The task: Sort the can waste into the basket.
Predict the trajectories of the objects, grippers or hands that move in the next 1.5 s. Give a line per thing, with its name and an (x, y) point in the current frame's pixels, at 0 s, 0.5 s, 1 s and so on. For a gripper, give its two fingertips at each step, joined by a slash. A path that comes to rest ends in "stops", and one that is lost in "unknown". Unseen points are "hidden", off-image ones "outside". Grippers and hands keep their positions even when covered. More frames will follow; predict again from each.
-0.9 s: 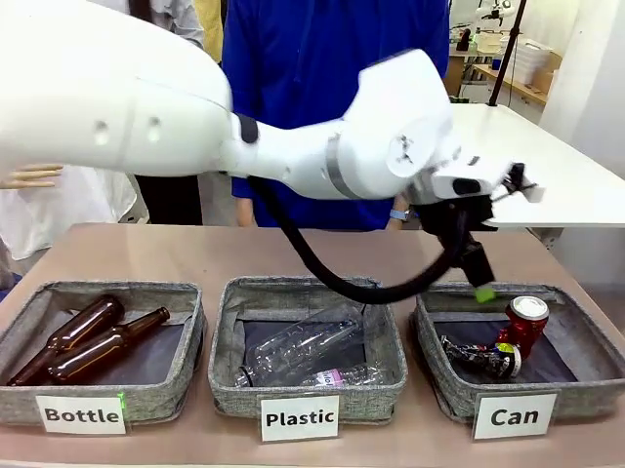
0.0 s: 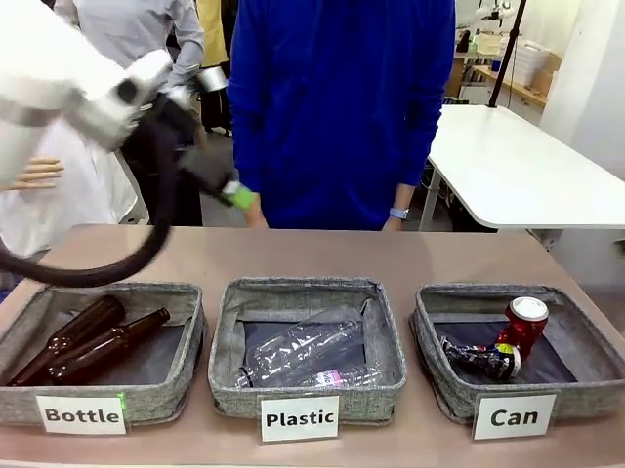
robot's left gripper: (251, 204)/(237, 200) (66, 176)/(106, 216) (52, 176)/(96, 218) (53, 175)/(97, 217)
robot's right gripper: (620, 250)/outside (503, 245)/(528, 195) (500, 239)/(521, 187) (500, 241)/(522, 190)

